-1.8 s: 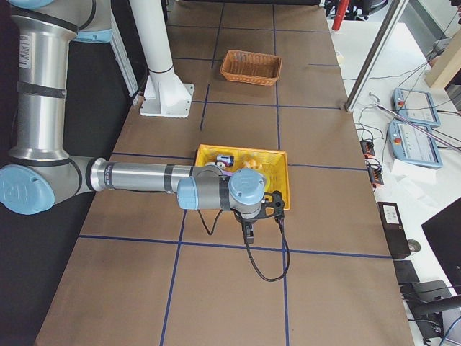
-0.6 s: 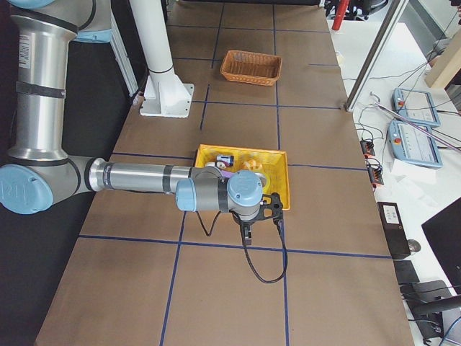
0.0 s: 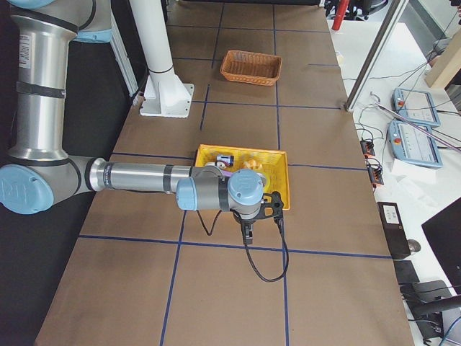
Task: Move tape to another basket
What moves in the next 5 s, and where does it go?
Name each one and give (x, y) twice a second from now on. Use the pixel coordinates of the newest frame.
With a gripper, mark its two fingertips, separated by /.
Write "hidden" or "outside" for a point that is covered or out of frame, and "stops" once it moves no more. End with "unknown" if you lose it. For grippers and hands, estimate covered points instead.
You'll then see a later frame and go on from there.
yellow tape roll: (256, 185) (256, 185) (256, 185) (256, 185) (256, 185) (256, 185) (256, 185) (256, 185) (257, 184) (257, 182) (261, 170)
left gripper: (248, 244)/(248, 238) (253, 229)/(253, 223) (258, 215)/(258, 209) (264, 200)/(264, 195) (264, 194)/(264, 189) (263, 189)/(263, 184) (263, 193)/(263, 187) (263, 198)/(263, 191) (262, 199)/(262, 193) (261, 194)/(261, 189) (263, 181)/(263, 177)

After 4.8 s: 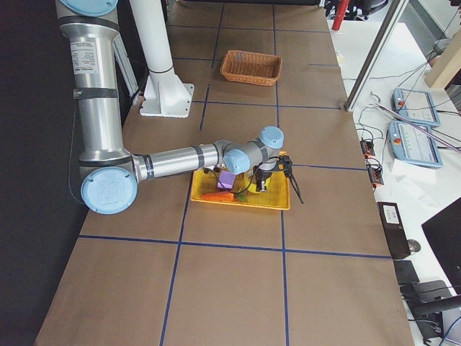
yellow tape roll: (257, 181) (266, 155) (274, 130) (277, 107) (269, 88) (256, 74) (243, 63) (232, 56) (222, 50) (214, 45) (214, 45)
left gripper: (261, 191)/(261, 187) (267, 166)/(267, 163) (274, 142)/(274, 138) (275, 118)/(275, 114) (265, 94)/(265, 90) (251, 79)/(251, 75) (238, 73)/(239, 68) (228, 67)/(229, 63) (219, 62)/(220, 57) (212, 57)/(212, 52) (212, 57)/(212, 52)
right gripper: outside outside outside (259, 14)/(259, 12) (258, 16)/(258, 13) (254, 18)/(254, 17) (246, 20)/(246, 21) (238, 22)/(238, 26) (229, 25)/(229, 29) (222, 28)/(221, 33) (220, 28)/(219, 34)

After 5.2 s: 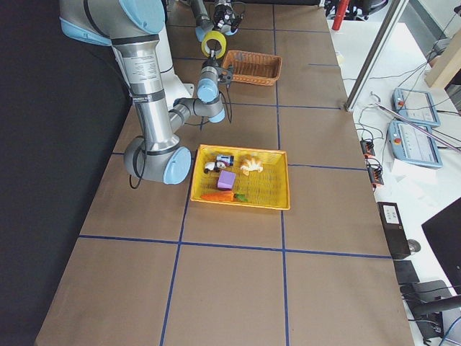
yellow tape roll: (214, 45) (213, 43) (212, 43) (212, 42) (213, 40) (217, 38) (225, 35) (232, 38) (238, 45) (244, 52) (246, 58)
left gripper: (212, 56)/(212, 51) (211, 55)/(212, 50) (211, 54)/(211, 49) (210, 54)/(211, 48) (211, 54)/(212, 45) (217, 53)/(219, 44) (230, 51)/(231, 44) (245, 65)/(245, 59) (261, 94)/(261, 88) (278, 123)/(277, 118) (281, 146)/(280, 141)
right gripper: (219, 28)/(218, 34) (218, 28)/(217, 34) (217, 28)/(216, 33) (217, 28)/(217, 33) (219, 29)/(218, 33) (223, 28)/(223, 32) (230, 27)/(230, 30) (236, 32)/(236, 34) (240, 44)/(240, 44) (245, 55)/(245, 53) (248, 57)/(248, 55)

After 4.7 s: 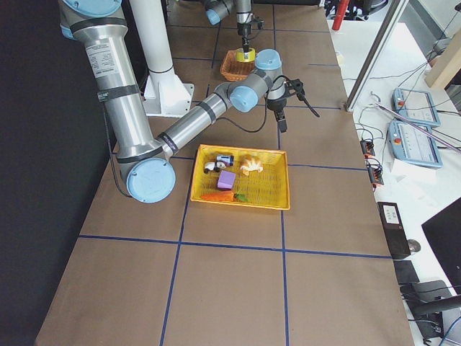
yellow tape roll: (246, 55) (247, 59) (248, 64) (249, 68) stops
left gripper: (283, 132)/(282, 127) (281, 153)/(280, 148) (278, 173)/(278, 168) (275, 194)/(276, 189) (267, 220)/(268, 214) (258, 246)/(258, 240) (254, 256)/(254, 251) (253, 259)/(253, 253) stops
right gripper: (246, 58)/(246, 56) (248, 56)/(248, 54) (251, 54)/(251, 52) (253, 52)/(253, 49) outside outside outside outside outside outside outside

